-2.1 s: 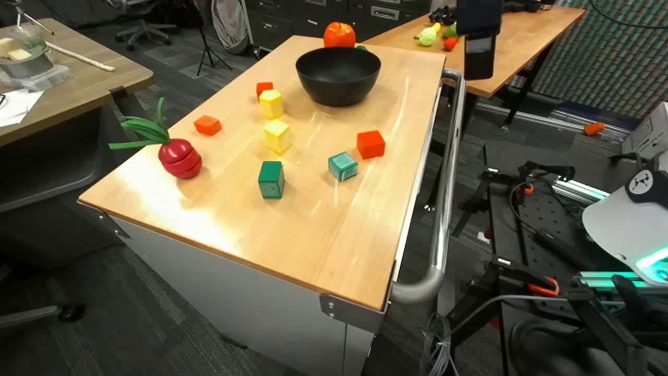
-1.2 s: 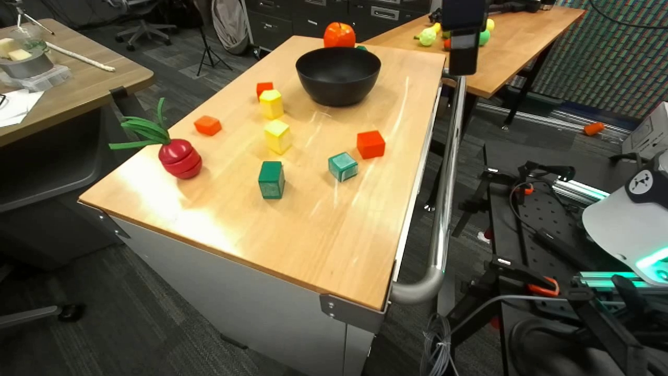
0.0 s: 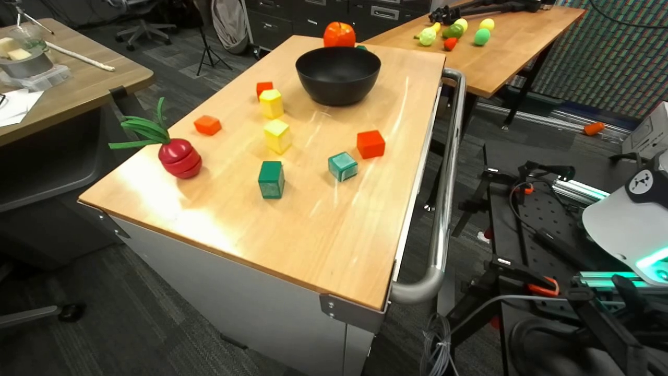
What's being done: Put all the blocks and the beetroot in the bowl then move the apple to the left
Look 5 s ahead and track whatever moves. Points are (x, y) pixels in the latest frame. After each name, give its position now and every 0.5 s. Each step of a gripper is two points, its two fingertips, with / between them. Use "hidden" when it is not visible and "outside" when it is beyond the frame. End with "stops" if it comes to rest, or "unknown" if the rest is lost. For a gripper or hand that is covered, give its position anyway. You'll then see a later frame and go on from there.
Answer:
yellow rectangular block: (278, 136) (278, 136) (278, 136) (278, 136) (278, 136) (278, 136) (278, 136) (275, 128) (269, 113) (313, 37) (335, 67)
gripper: outside outside outside outside (234, 17)/(182, 31) (257, 56)/(211, 75) (283, 110)/(244, 132) (289, 132)/(262, 150) (284, 123)/(269, 133) (316, 25)/(299, 29) (350, 71)/(334, 77)

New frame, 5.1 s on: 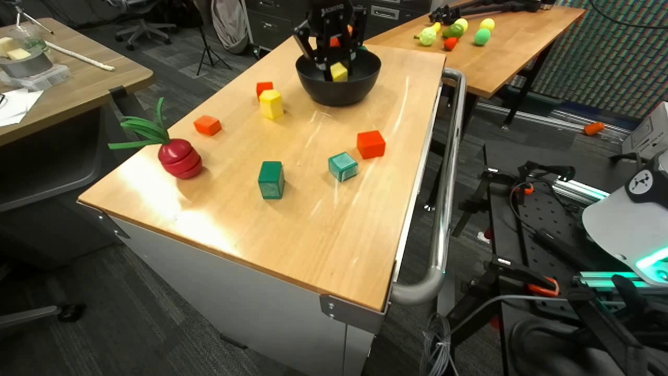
yellow hexagonal block: (271, 104) (271, 104) (271, 104) (271, 104) (271, 104) (271, 104) (269, 102) (305, 70) (341, 37) (348, 67) (351, 81)
gripper: (348, 75)/(330, 82) (322, 26)/(278, 36) (268, 45)/(216, 50) (283, 58)/(240, 73) (288, 72)/(245, 87) (292, 89)/(256, 100) (279, 99)/(259, 105) (280, 20)/(258, 23) (350, 20)/(328, 21) (363, 43)/(340, 44) (331, 6)/(283, 4)

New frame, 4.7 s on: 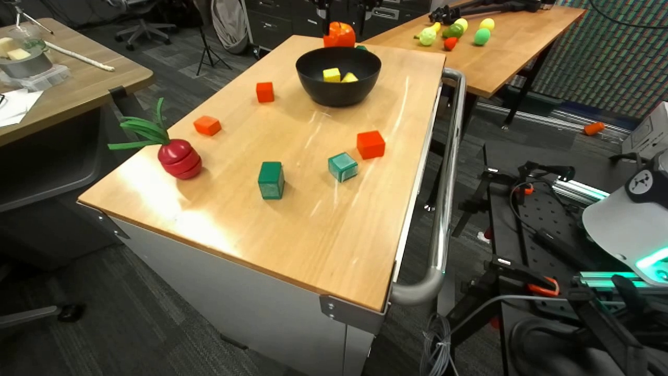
red cube block: (265, 92) (265, 92) (265, 92) (265, 92) (265, 92) (265, 92) (265, 92) (265, 92) (265, 92) (266, 91) (253, 58)
gripper: (358, 37)/(328, 37) outside (270, 14)/(215, 10) outside outside outside/(225, 13) (259, 46)/(233, 66) (268, 58)/(243, 77) (273, 71)/(249, 91) (275, 87)/(259, 102) (266, 76)/(253, 87)

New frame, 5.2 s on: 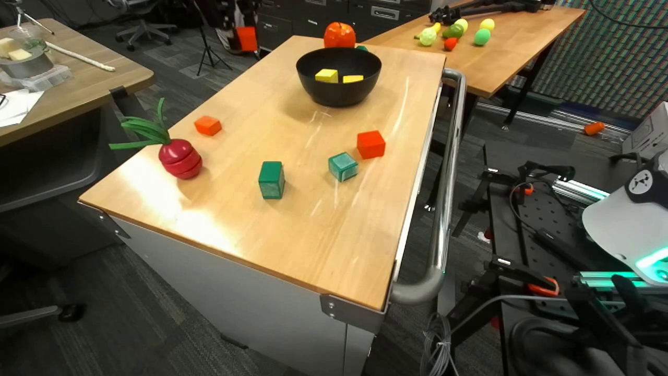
red cube block: (245, 39) (305, 7) hidden hidden hidden hidden hidden hidden hidden hidden hidden
orange block: (208, 125) (208, 125) (208, 125) (208, 125) (208, 125) (208, 125) (208, 125) (208, 125) (208, 125) (214, 112) (227, 84)
gripper: (254, 38)/(239, 48) outside (323, 50)/(302, 53) (324, 66)/(297, 69) outside outside (245, 13)/(193, 10) (239, 76)/(206, 88) (228, 95)/(203, 114) (217, 110)/(195, 130) (220, 116)/(211, 124)

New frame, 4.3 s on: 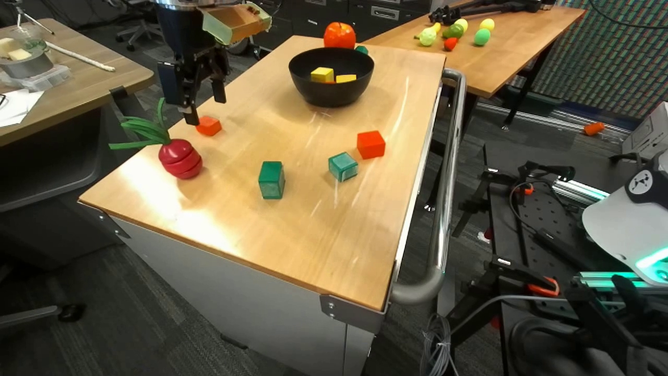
orange block: (208, 125) (221, 97) (235, 69) (251, 50) (278, 64) (306, 78) (321, 85) stops
gripper: (221, 103)/(197, 124) (219, 116)/(205, 129) (227, 106)/(217, 114) (268, 36)/(253, 38) (327, 58)/(311, 58) (309, 53)/(293, 49) (325, 31)/(281, 21) outside outside outside outside/(283, 25)

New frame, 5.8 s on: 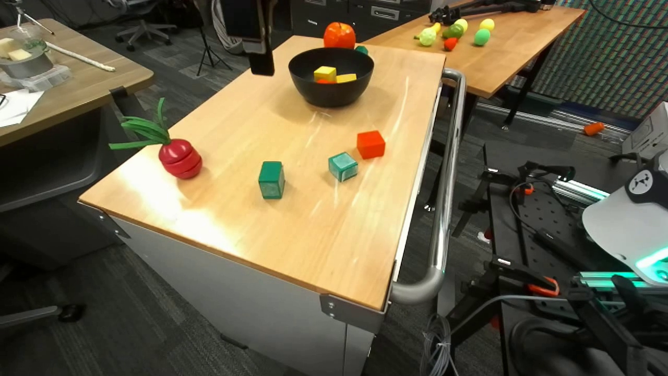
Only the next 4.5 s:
dark green block: (271, 180) (271, 180) (271, 180) (272, 180) (270, 164) (289, 61) (355, 37) (350, 80) stops
gripper: (282, 30)/(265, 72) (280, 83)/(266, 124) (288, 132)/(274, 171) (284, 152)/(271, 189) (279, 163)/(271, 183) (292, 58)/(279, 71) (366, 34)/(355, 44) (379, 6)/(361, 21) outside outside

